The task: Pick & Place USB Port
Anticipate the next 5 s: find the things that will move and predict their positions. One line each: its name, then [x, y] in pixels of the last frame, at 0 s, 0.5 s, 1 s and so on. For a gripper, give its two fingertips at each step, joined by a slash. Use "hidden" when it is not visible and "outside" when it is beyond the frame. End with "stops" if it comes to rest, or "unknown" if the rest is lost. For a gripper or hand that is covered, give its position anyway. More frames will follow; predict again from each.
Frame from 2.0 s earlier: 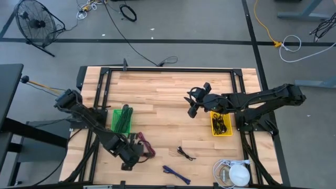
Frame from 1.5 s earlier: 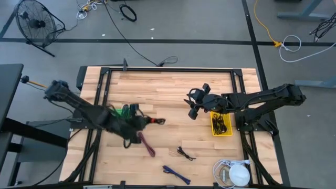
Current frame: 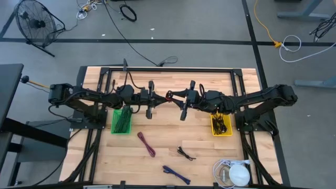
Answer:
black cable with red strap: [169, 96] [174, 94] [196, 102] hidden hidden hidden hidden hidden [215, 120] stops
robot's right gripper: [169, 97]/[170, 92] [172, 93]/[172, 92] [194, 98]/[194, 98] [215, 107]/[215, 106] [218, 115]/[218, 115] [217, 118]/[218, 118] [211, 116]/[216, 113] [188, 130]/[190, 126] [183, 154]/[184, 150] stops

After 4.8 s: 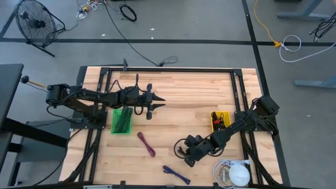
short black cable: [185, 154] [185, 154] [184, 153] [197, 141] [210, 129] hidden hidden hidden hidden [223, 125] [223, 125]
robot's left gripper: [166, 101]/[166, 104] [166, 101]/[166, 104] [165, 101]/[165, 105] [165, 101]/[165, 105] [165, 101]/[165, 105] [165, 101]/[165, 105] [165, 101]/[165, 105] [165, 109]/[164, 113] [151, 138]/[149, 141] [147, 138]/[144, 142] [146, 138]/[142, 143]
robot's right gripper: [184, 156]/[186, 152] [184, 156]/[186, 152] [184, 155]/[185, 154] [189, 141]/[189, 141] [212, 122]/[212, 122] [222, 120]/[222, 120] [223, 122]/[225, 121] [221, 118]/[226, 117] [214, 108]/[219, 105] [205, 107]/[209, 105] [202, 105]/[207, 103]

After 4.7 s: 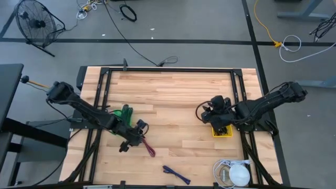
maroon cable bundle: [146, 145] [146, 145] [147, 144] [148, 140] [139, 127] [130, 114] [127, 115] [123, 117] stops
robot's left gripper: [145, 138]/[142, 142] [147, 137]/[143, 142] [146, 140]/[143, 143] [149, 139]/[149, 139] [144, 122]/[144, 122] [129, 119]/[129, 120] [122, 122]/[122, 122] [121, 120]/[122, 121] [121, 123]/[124, 124] [120, 117]/[122, 119] [135, 129]/[136, 132]
robot's right gripper: [203, 107]/[208, 104] [202, 105]/[206, 103] [202, 106]/[206, 102] [202, 106]/[206, 102] [202, 106]/[206, 102] [203, 102]/[207, 98] stops

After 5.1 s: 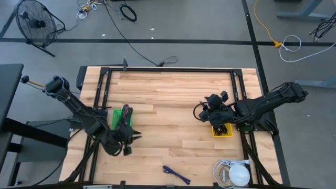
blue cable bundle: [176, 175] [176, 175] [176, 175] [176, 175] [176, 174] [176, 171] [175, 139] [173, 104] [163, 94] [164, 92] [166, 85]
robot's left gripper: [140, 133]/[141, 136] [144, 124]/[144, 127] [144, 121]/[145, 124] [145, 122]/[145, 124] [145, 122]/[146, 125] [145, 123]/[146, 125] [153, 122]/[153, 125] [161, 104]/[162, 107] [164, 92]/[165, 96] [164, 87]/[164, 94] [164, 89]/[164, 96]
robot's right gripper: [200, 101]/[205, 97] [184, 138]/[185, 132] [178, 166]/[179, 160] [179, 176]/[180, 169] [180, 178]/[181, 172] [180, 173]/[181, 172] [179, 144]/[179, 143] [177, 108]/[177, 108] [169, 99]/[169, 98] [166, 93]/[166, 93] [168, 89]/[168, 89]

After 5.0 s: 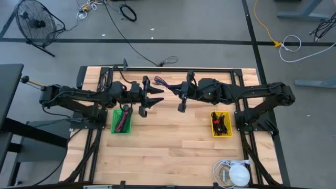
blue cable bundle: [166, 85] [165, 86] [164, 87] [162, 90] [161, 90] [159, 92] [144, 99] [128, 105] [116, 111] [118, 114] [118, 117]
robot's left gripper: [164, 89]/[164, 96] [164, 88]/[164, 94] [164, 86]/[164, 93] [164, 86]/[164, 93] [164, 89]/[164, 90] [162, 90]/[162, 91] [133, 101]/[134, 102] [118, 109]/[118, 110] [117, 112]/[118, 113] [118, 116]/[118, 116] [118, 117]/[119, 118]
robot's right gripper: [168, 89]/[168, 89] [167, 91]/[167, 91] [167, 91]/[167, 91] [166, 93]/[166, 93] [165, 94]/[165, 93] [166, 95]/[167, 91] [180, 87]/[183, 82] stops

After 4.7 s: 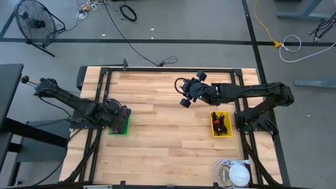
robot's left gripper: [118, 116]/[118, 117] [118, 117]/[119, 118] [115, 112]/[118, 114] [117, 111]/[121, 114] [125, 96]/[128, 101] [122, 87]/[125, 94] [122, 92]/[124, 99] [119, 98]/[121, 105] [117, 96]/[119, 104] [131, 98]/[131, 105] [133, 100]/[133, 107]
robot's right gripper: [180, 86]/[183, 82] [180, 86]/[183, 82] [180, 86]/[183, 82] [180, 86]/[183, 81] [181, 82]/[183, 77] [195, 87]/[196, 81] [204, 92]/[205, 87] [204, 101]/[204, 96] [205, 103]/[206, 98] [203, 105]/[204, 101] [203, 107]/[203, 103]

